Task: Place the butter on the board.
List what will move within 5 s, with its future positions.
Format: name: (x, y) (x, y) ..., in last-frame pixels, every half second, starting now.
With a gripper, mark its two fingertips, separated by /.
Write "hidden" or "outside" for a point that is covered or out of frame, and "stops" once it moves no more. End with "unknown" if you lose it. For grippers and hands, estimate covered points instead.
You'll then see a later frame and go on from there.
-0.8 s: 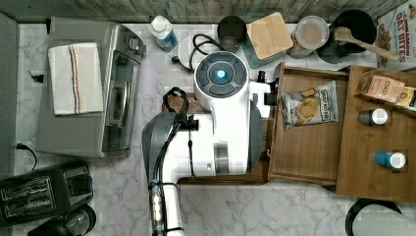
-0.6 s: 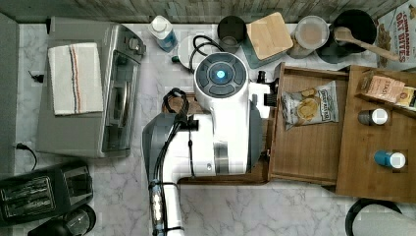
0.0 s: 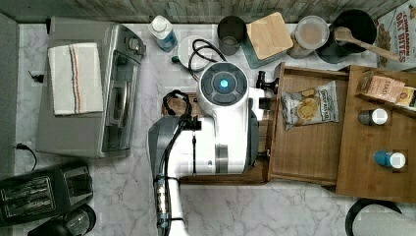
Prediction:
gripper: (221, 118)/(217, 113) (208, 135)/(204, 131) (196, 162)/(192, 158) (192, 163)/(188, 159) (185, 157)/(182, 153) (183, 161)/(180, 157) (188, 170)/(180, 158) (191, 174)/(176, 154) (191, 171)/(175, 150) (192, 169)/(176, 148) (191, 167)/(176, 146)

